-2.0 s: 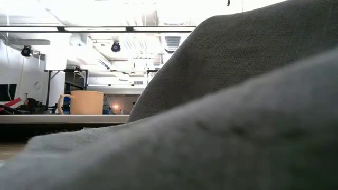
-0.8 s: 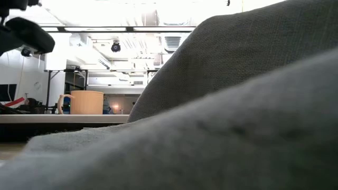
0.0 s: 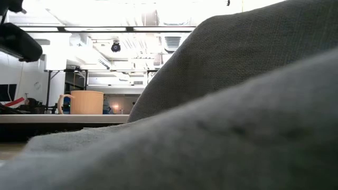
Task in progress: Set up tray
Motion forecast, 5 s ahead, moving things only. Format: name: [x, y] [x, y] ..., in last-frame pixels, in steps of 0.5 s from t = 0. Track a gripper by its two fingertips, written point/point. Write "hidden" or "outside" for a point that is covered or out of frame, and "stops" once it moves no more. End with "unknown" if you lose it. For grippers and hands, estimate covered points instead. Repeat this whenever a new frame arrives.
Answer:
dark green bowl: hidden hidden [27, 45] [51, 71] [71, 92] [75, 95] [81, 98] [82, 98] stops
robot's left gripper: outside outside [69, 56]/[69, 56] [87, 77]/[87, 77] [92, 83]/[92, 83] [92, 83]/[92, 83] [95, 84]/[92, 83] [94, 80]/[91, 79] [101, 66]/[99, 64] [112, 63]/[110, 61] outside

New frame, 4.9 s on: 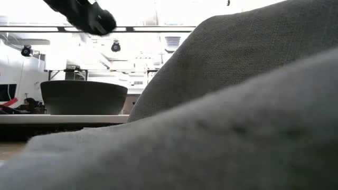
robot's left gripper: [88, 22]/[77, 13] outside outside outside outside outside outside stops
robot's right gripper: [251, 89]/[248, 86] [251, 89]/[248, 86] [251, 89]/[248, 86] [251, 89]/[248, 86] [251, 89]/[248, 86] [251, 89]/[248, 86] [251, 89]/[248, 86] [251, 89]/[248, 86] [251, 89]/[248, 86] [251, 88]/[248, 85] [250, 77]/[247, 75]

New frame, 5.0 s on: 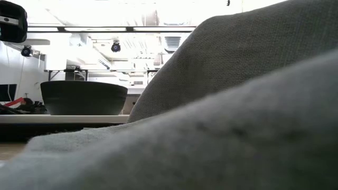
robot's right gripper: [250, 77]/[247, 75] [258, 60]/[253, 60] [257, 34]/[253, 37] [259, 28]/[254, 34] [250, 11]/[245, 17] [242, 48]/[240, 55] [235, 47]/[235, 54] [225, 46]/[227, 53] [193, 45]/[196, 52] [217, 53]/[223, 60] [200, 24]/[215, 48]

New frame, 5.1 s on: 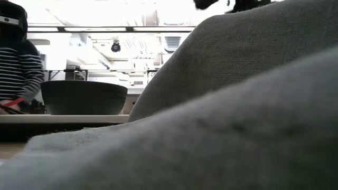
grey cloth napkin: [217, 113] [217, 113] [217, 116] [217, 119] [221, 125] [229, 132] [225, 126] [221, 117] [220, 115] [218, 115] [215, 115]
robot's right gripper: [193, 29]/[212, 57] [154, 49]/[186, 90] [138, 91]/[171, 124] [153, 107]/[155, 109] [147, 83]/[147, 84] [161, 108]/[161, 108] [184, 99]/[185, 99] [195, 111]/[195, 111] [203, 119]/[204, 119] [204, 120]/[204, 120] [201, 121]/[204, 120]

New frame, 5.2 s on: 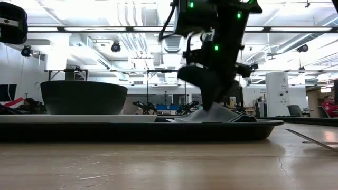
metal fork: [320, 144] [320, 144] [320, 144] [320, 144] [320, 144] [320, 144] [320, 144] [320, 144] [320, 144] [320, 144] [325, 131]
robot's right gripper: [198, 114]/[204, 112] [197, 99]/[205, 96] [206, 105]/[212, 105] [260, 107]/[260, 109] outside outside outside outside outside outside outside

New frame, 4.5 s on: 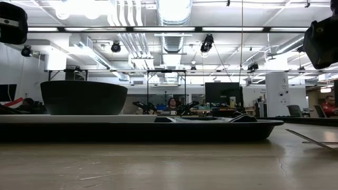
metal fork: [320, 144] [325, 131] [325, 107] [312, 106] [284, 101] [261, 107] [237, 112] [214, 117] [204, 119] [204, 120] [204, 121]
robot's right gripper: outside outside outside outside [270, 116]/[270, 116] [228, 113]/[228, 113] [188, 106]/[188, 106] [190, 119]/[191, 119] [191, 128]/[191, 128] [191, 128]/[195, 129] [191, 128]/[198, 129]

